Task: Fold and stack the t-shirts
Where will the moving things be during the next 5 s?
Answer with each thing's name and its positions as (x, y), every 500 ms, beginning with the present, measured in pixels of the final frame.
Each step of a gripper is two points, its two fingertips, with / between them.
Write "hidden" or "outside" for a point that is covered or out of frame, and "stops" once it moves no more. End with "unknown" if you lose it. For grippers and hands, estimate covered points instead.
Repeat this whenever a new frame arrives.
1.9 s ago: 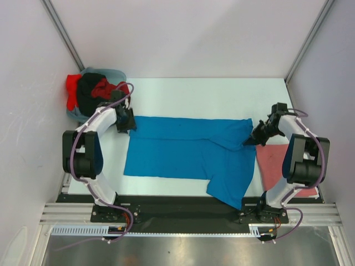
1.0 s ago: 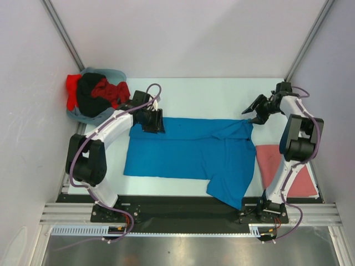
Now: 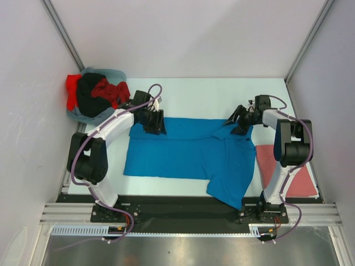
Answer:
robot's left gripper: (160, 134)/(166, 134) (161, 134)/(167, 134) (160, 136)/(166, 135) (161, 137)/(167, 136) (161, 136)/(167, 136) (187, 132)/(194, 133) (201, 138)/(207, 140) (207, 129)/(213, 131) (208, 133)/(214, 134) (211, 134)/(216, 135) (211, 134)/(215, 134)
robot's right gripper: (223, 125)/(230, 132) (220, 112)/(224, 123) (231, 113)/(238, 122) (225, 125)/(225, 125) (217, 128)/(217, 128) (240, 116)/(248, 123) (243, 127)/(246, 129) (242, 131)/(247, 133) (243, 132)/(247, 135) (242, 132)/(247, 134) (242, 130)/(243, 130)

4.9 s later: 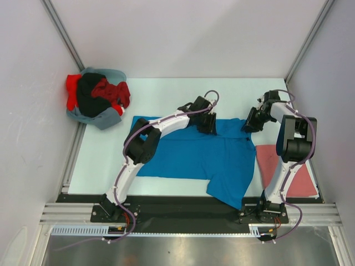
robot's left gripper: (212, 134)/(216, 134) (211, 133)/(212, 133) (211, 136)/(211, 136) (208, 138)/(210, 138) (204, 142)/(209, 141) (176, 130)/(181, 129) (156, 130)/(160, 129) (150, 133)/(154, 131) (147, 132)/(151, 131) (142, 126)/(147, 124) (143, 130)/(147, 128)
robot's right gripper: (242, 130)/(244, 132) (242, 131)/(242, 131) (246, 138)/(246, 138) (248, 141)/(248, 141) (250, 143)/(251, 144) (252, 115)/(257, 118) (247, 120)/(252, 123) (252, 124)/(253, 125) (248, 121)/(257, 125) (239, 118)/(251, 122) (231, 123)/(231, 123)

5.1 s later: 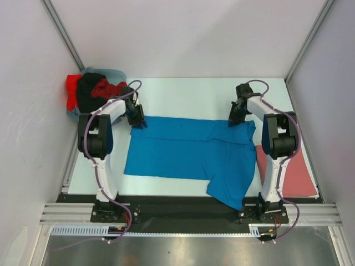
robot's left gripper: (143, 128)/(147, 126) (142, 125)/(146, 124) (140, 123)/(144, 121) (132, 138)/(137, 136) (125, 162)/(133, 156) (124, 177)/(130, 171) (127, 173)/(127, 173) (128, 171)/(128, 171) stops
robot's right gripper: (230, 126)/(230, 126) (225, 123)/(225, 123) (222, 118)/(222, 118) (226, 115)/(237, 118) (235, 139)/(251, 146) (233, 152)/(248, 160) (237, 167)/(252, 176) (242, 181)/(250, 187) (244, 181)/(249, 185) (245, 183)/(245, 183) (249, 179)/(249, 179)

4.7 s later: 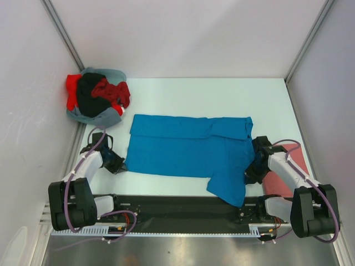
blue t-shirt: (197, 152) (198, 152) (197, 148) (196, 141) (196, 138) (196, 138) (195, 139) (193, 141) (191, 144) (193, 143) (195, 141)
robot's left gripper: (126, 169)/(126, 169) (125, 171)/(125, 171) (125, 162)/(125, 162) (128, 148)/(128, 148) (130, 141)/(130, 141) (131, 140)/(131, 140) (129, 142)/(129, 142) (128, 163)/(128, 163) (126, 170)/(126, 170) (126, 161)/(126, 161) (128, 147)/(128, 147)
robot's right gripper: (246, 183)/(246, 183) (252, 177)/(252, 177) (250, 167)/(250, 167) (250, 149)/(250, 149) (249, 142)/(249, 142) (247, 141)/(247, 141) (247, 144)/(247, 144) (247, 164)/(247, 164) (249, 167)/(249, 167) (249, 158)/(249, 158) (249, 150)/(249, 150)

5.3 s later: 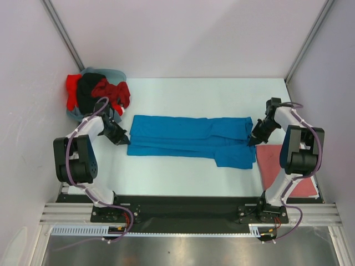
robot's left gripper: (130, 143)/(130, 143) (131, 141)/(131, 141) (131, 140)/(131, 140) (129, 129)/(133, 126) (149, 143)/(149, 143) (149, 147)/(149, 147) (148, 148)/(148, 148) (146, 145)/(146, 145) (144, 143)/(144, 143) stops
robot's right gripper: (249, 145)/(249, 145) (248, 145)/(248, 145) (247, 144)/(249, 145) (238, 120)/(247, 124) (198, 148)/(198, 148) (192, 153)/(192, 153) (191, 148)/(191, 148) (192, 145)/(192, 145) (200, 146)/(200, 146) (202, 139)/(202, 139) (204, 141)/(204, 141)

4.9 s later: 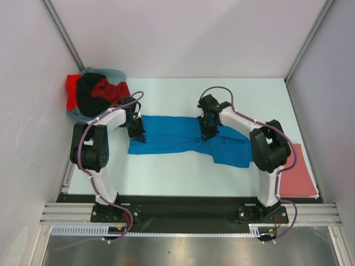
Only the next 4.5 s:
robot's left gripper: (145, 142)/(145, 142) (145, 144)/(145, 144) (143, 145)/(143, 145) (148, 141)/(149, 141) (185, 139)/(189, 139) (214, 160)/(219, 161) (213, 162)/(218, 162) (217, 163)/(220, 163) (219, 163)/(219, 163) (222, 158)/(222, 158)
robot's right gripper: (203, 140)/(204, 140) (205, 150)/(205, 150) (210, 155)/(210, 155) (206, 147)/(209, 147) (237, 148)/(249, 153) (248, 158)/(256, 163) (248, 160)/(254, 165) (249, 161)/(254, 164) (249, 163)/(252, 165) (248, 154)/(248, 154)

